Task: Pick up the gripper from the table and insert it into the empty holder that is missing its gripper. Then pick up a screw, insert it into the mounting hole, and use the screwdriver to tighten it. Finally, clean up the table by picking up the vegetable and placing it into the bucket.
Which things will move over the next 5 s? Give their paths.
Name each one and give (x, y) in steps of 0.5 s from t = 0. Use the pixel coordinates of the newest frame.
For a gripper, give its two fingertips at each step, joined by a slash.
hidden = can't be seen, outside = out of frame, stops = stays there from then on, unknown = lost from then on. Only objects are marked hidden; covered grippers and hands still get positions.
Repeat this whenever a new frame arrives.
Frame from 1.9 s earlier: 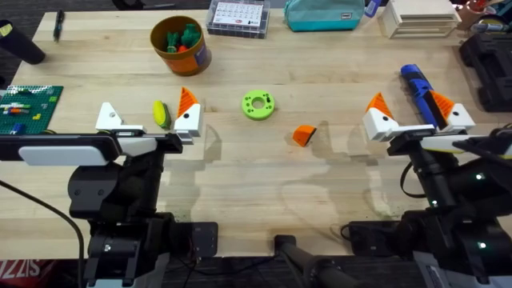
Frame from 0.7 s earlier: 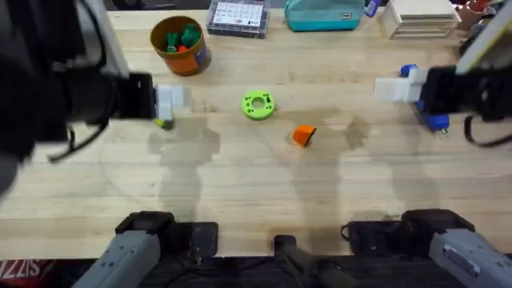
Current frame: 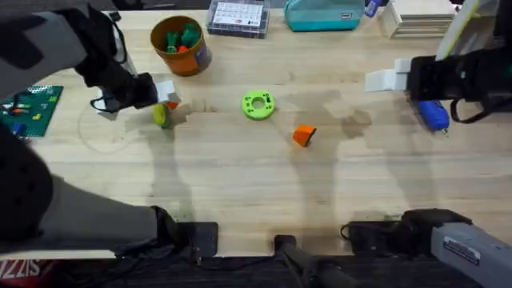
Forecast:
left gripper: (114, 114)/(177, 106) (142, 111)/(155, 111) (118, 114)/(179, 106) (140, 107)/(205, 104) (150, 108)/(219, 111) (158, 107)/(223, 110) (195, 106)/(257, 143) (205, 111)/(262, 157) (210, 112)/(264, 164) stops
right gripper: (369, 86)/(416, 84) (369, 86)/(416, 84) (369, 86)/(416, 84) (369, 86)/(416, 84) (369, 86)/(416, 84) (369, 86)/(416, 84) (369, 86)/(416, 84) (369, 86)/(416, 84) (368, 86)/(415, 84) (353, 95)/(399, 88) (303, 130)/(342, 104)

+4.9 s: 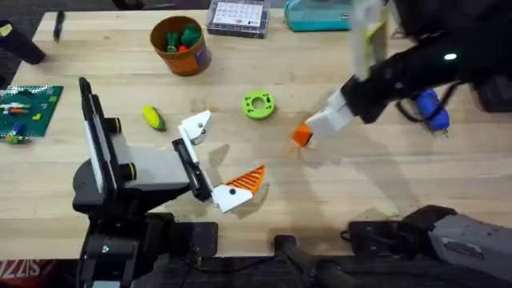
orange gripper finger piece: (304, 135) (304, 135) (304, 135) (306, 131) (295, 118) (265, 112) (245, 118) (237, 122) (229, 126) (227, 123) (220, 124)
right gripper: (305, 128)/(344, 102) (297, 139)/(331, 112) (295, 142)/(319, 121) (303, 130)/(311, 123) (292, 117)/(300, 112) (265, 109)/(271, 113) (246, 114)/(251, 122) (238, 118)/(244, 126) (230, 122)/(237, 130) (229, 120)/(235, 127) (220, 122)/(227, 128)

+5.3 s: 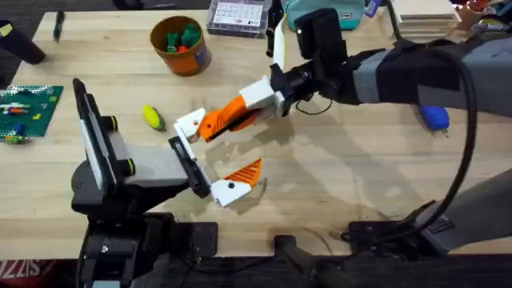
orange gripper finger piece: (216, 124) (206, 124) (204, 123) (205, 124) (211, 126) stops
left gripper: (205, 109)/(262, 158) (203, 108)/(260, 154) (200, 106)/(258, 150) (201, 106)/(260, 152) (238, 119)/(264, 162) stops
right gripper: (214, 122)/(222, 129) (202, 122)/(210, 128) (200, 119)/(208, 126) (200, 118)/(211, 129) (209, 107)/(222, 127) (244, 114)/(261, 136) (259, 121)/(280, 136) (256, 113)/(276, 109) (254, 104)/(273, 83) (258, 110)/(276, 92) (259, 109)/(276, 92)

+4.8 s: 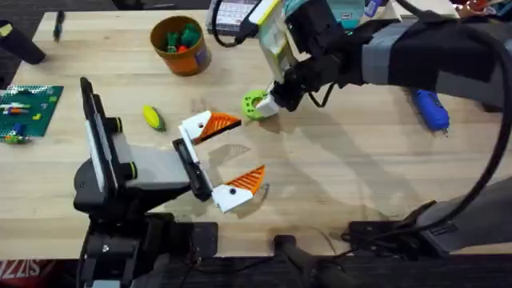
right gripper: (258, 109)/(276, 92) (260, 109)/(275, 93) (265, 102)/(270, 96) (266, 101)/(270, 96) (266, 98)/(270, 93) (266, 73)/(270, 69) (226, 59)/(229, 55) (194, 100)/(197, 96) (186, 119)/(189, 115) (186, 118)/(190, 114) (190, 122)/(194, 118)

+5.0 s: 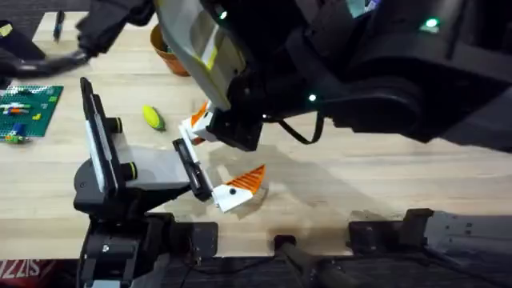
orange gripper finger piece: (214, 126) (214, 126) (214, 126) (214, 126) (214, 126) (214, 126) (214, 126) hidden hidden (226, 146) (227, 147)
small black screw: hidden hidden hidden hidden hidden hidden hidden hidden (200, 125) (206, 138) (211, 146)
left gripper: (241, 122)/(265, 165) (241, 122)/(265, 165) (241, 122)/(265, 165) (241, 122)/(265, 165) (241, 122)/(265, 165) (241, 122)/(265, 165) (241, 122)/(265, 165) (241, 122)/(265, 165) (241, 122)/(265, 165) (248, 134)/(257, 151) (252, 140)/(254, 143)
right gripper: (190, 122)/(194, 118) (189, 121)/(192, 117) (189, 121)/(192, 117) (189, 124)/(193, 120) (190, 125)/(193, 121) (192, 125)/(195, 121) (194, 128)/(199, 121) (192, 134)/(203, 118) (187, 147)/(216, 109) (231, 123)/(270, 87) (321, 92)/(363, 70)

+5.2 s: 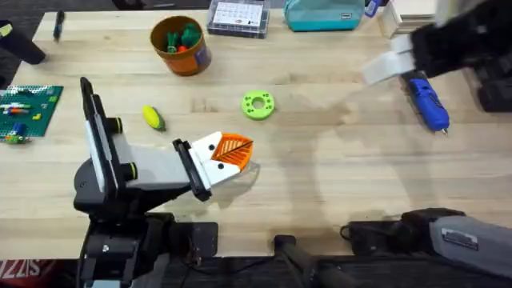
blue electric screwdriver: (425, 98) (425, 98) (425, 98) (425, 98) (425, 98) (425, 98) (426, 100) (441, 86) (456, 70) (423, 68) (387, 50)
right gripper: (366, 81)/(408, 64) (414, 84)/(454, 70) (408, 87)/(449, 73) (402, 90)/(443, 76) (395, 93)/(438, 79) (400, 90)/(432, 80) (409, 86)/(428, 80) (425, 67)/(447, 64) (442, 45)/(467, 48) (414, 43)/(437, 50) (383, 26)/(404, 34)

